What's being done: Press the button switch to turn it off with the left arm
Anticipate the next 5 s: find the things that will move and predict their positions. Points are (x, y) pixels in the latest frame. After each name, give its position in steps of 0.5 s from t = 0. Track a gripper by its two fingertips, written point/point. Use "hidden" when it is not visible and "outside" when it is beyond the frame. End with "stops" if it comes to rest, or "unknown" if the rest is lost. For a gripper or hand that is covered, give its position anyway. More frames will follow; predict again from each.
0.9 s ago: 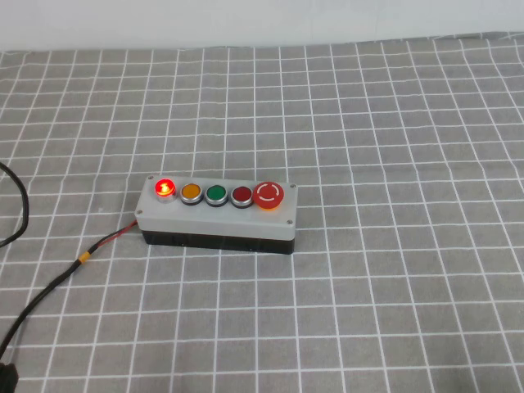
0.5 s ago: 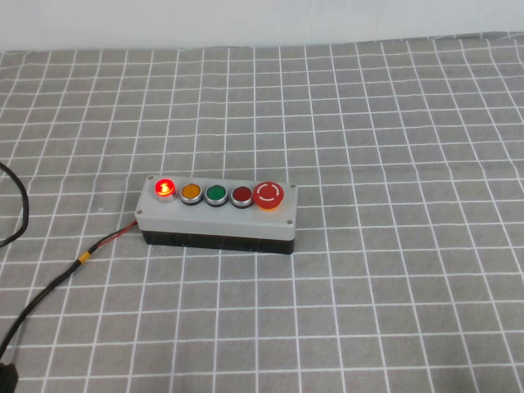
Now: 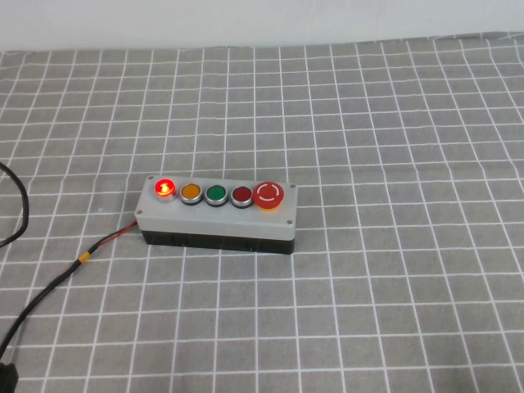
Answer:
robot's left gripper: (7, 379)/(7, 379) (10, 364)/(10, 364) outside (62, 257)/(62, 257) (127, 184)/(127, 184) (169, 185)/(169, 185) (171, 186)/(171, 186) (173, 185)/(173, 185) (129, 145)/(129, 145) (44, 237)/(44, 237) (28, 294)/(28, 294)

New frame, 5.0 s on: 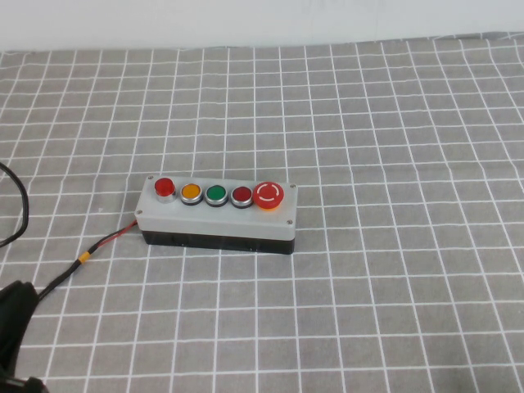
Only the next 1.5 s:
robot's left gripper: (28, 294)/(28, 294) (13, 284)/(13, 284) outside (14, 376)/(14, 376)

